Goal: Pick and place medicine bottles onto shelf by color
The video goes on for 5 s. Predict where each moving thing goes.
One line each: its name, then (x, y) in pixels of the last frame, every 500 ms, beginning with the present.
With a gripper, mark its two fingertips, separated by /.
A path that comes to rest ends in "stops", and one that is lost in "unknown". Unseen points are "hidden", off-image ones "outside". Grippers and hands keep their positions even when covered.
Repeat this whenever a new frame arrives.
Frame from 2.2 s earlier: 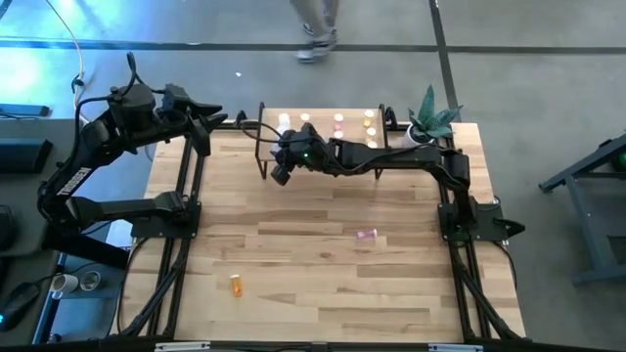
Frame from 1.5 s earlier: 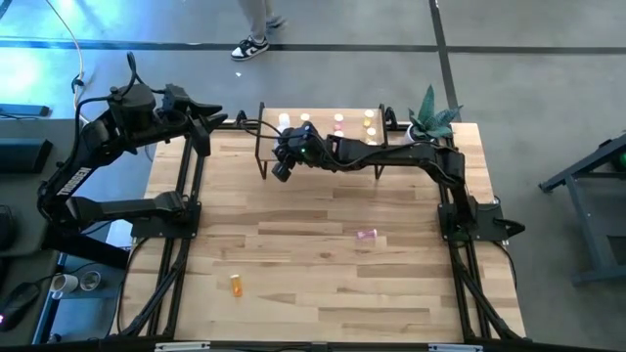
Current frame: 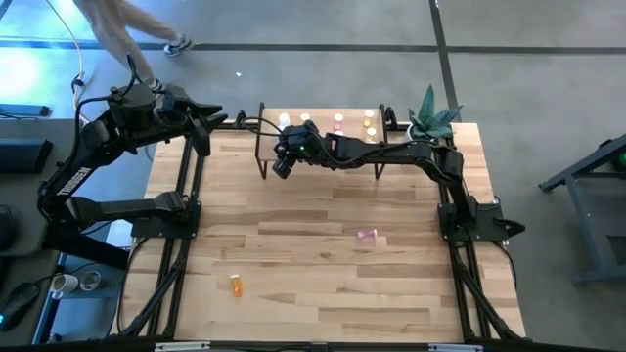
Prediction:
robot's left gripper: (223, 109)/(228, 115) (223, 109)/(228, 115) (223, 109)/(228, 115) (223, 110)/(228, 118) (220, 123)/(227, 131) (217, 166)/(225, 169) (228, 204)/(238, 206) (226, 244)/(237, 245) (225, 275)/(238, 275) (228, 289)/(240, 288) (230, 291)/(242, 290)
robot's right gripper: (275, 149)/(281, 141) (274, 146)/(280, 138) (270, 138)/(276, 130) (270, 136)/(278, 128) (282, 130)/(290, 121) (299, 116)/(307, 106) (305, 112)/(312, 102) (309, 110)/(315, 100) (309, 110)/(315, 100) (306, 115)/(312, 104) (306, 115)/(312, 104)

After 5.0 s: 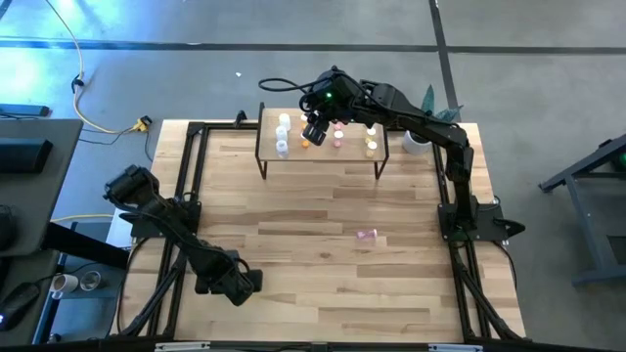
orange bottle with white cap: hidden hidden hidden (278, 224) (290, 203) (297, 192) (298, 187) (300, 181) (300, 179) (300, 178) (321, 162)
robot's left gripper: (230, 291)/(242, 290) (234, 290)/(239, 291) (250, 278)/(255, 279) (277, 240)/(281, 242) (296, 207)/(298, 210) (303, 195)/(303, 201) (305, 188)/(305, 194) (306, 181)/(306, 188) (306, 179)/(306, 186) (306, 179)/(306, 186) (304, 174)/(305, 186)
robot's right gripper: (306, 115)/(312, 104) (307, 115)/(312, 104) (311, 122)/(315, 111) (323, 132)/(326, 120) (323, 152)/(323, 141) (314, 163)/(315, 152) (304, 179)/(305, 164) (296, 183)/(298, 167) (295, 183)/(297, 170) (295, 181)/(296, 173) (296, 176)/(297, 169)

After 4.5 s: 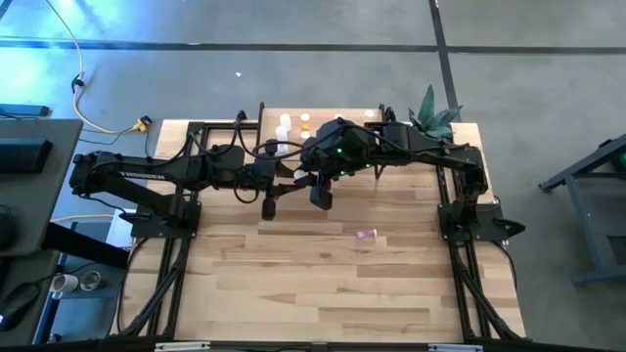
orange bottle with white cap: (300, 178) (321, 162) (342, 146) (340, 144) (324, 151) (310, 154) (304, 153) stops
robot's left gripper: (306, 179)/(306, 186) (304, 174)/(305, 186) (302, 168)/(305, 181) (301, 164)/(304, 177) (275, 144)/(280, 155) (256, 136)/(262, 147) stops
robot's right gripper: (295, 181)/(296, 173) (296, 176)/(297, 169) (320, 152)/(321, 144) (348, 145)/(349, 137) (323, 151)/(325, 144) (302, 159)/(305, 153) (300, 146)/(303, 140) (300, 152)/(302, 146) stops

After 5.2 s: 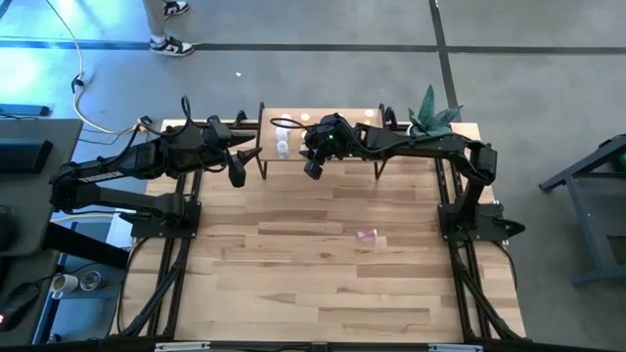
robot's left gripper: (256, 137)/(262, 148) (256, 137)/(262, 148) (256, 137)/(262, 148) (256, 137)/(262, 149) (256, 137)/(262, 148) (257, 138)/(262, 151) (259, 141)/(263, 155) (259, 142)/(263, 156) (263, 147)/(267, 160) (269, 158)/(272, 171) (271, 168)/(273, 183)
robot's right gripper: (300, 152)/(303, 147) (300, 153)/(304, 145) (301, 151)/(305, 142) (300, 150)/(304, 141) (301, 144)/(305, 134) (315, 143)/(320, 136) (336, 184)/(343, 178) (353, 217)/(359, 211) (365, 230)/(369, 221) stops

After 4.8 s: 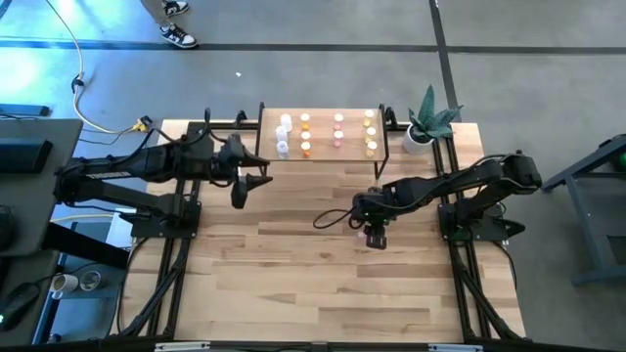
pink bottle with white cap: (367, 234) hidden hidden hidden hidden hidden hidden (297, 200) (290, 188) (288, 183) (288, 183)
robot's left gripper: (270, 164)/(273, 179) (271, 171)/(273, 186) (271, 170)/(273, 185) (271, 170)/(273, 185) (267, 166)/(270, 179) (267, 168)/(270, 179) (266, 169)/(270, 176) (266, 174)/(271, 176) (273, 191)/(278, 191) (284, 194)/(289, 195) (286, 193)/(289, 194)
robot's right gripper: (364, 232)/(365, 222) (366, 237)/(366, 228) (368, 240)/(368, 231) (367, 237)/(367, 233) (348, 239)/(348, 235) (316, 221)/(317, 216) (310, 213)/(310, 207) (298, 201)/(296, 197) (285, 187)/(282, 183) stops

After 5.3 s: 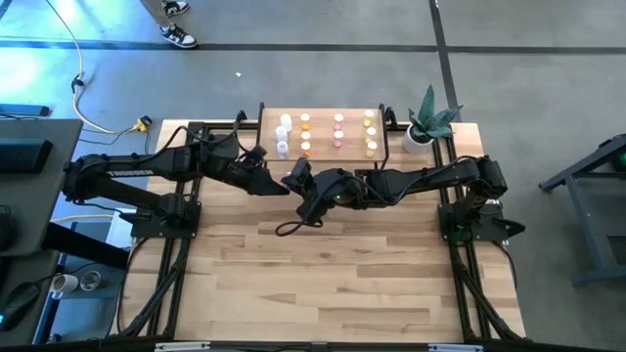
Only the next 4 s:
pink bottle with white cap: (288, 183) (288, 183) (291, 177) (290, 173) (291, 165) (290, 154) (287, 139) (284, 129) (285, 124)
robot's left gripper: (287, 193)/(289, 193) (288, 193)/(289, 193) (289, 185)/(290, 186) (289, 179)/(291, 180) (290, 175)/(292, 175) (290, 165)/(291, 165) (287, 148)/(289, 148) (285, 137)/(287, 139) (286, 129)/(288, 133)
robot's right gripper: (285, 186)/(283, 182) (285, 188)/(281, 182) (288, 177)/(285, 169) (288, 175)/(285, 167) (289, 166)/(285, 161) (292, 159)/(288, 153) (295, 153)/(292, 147) (303, 123)/(306, 115) (306, 97)/(315, 90)

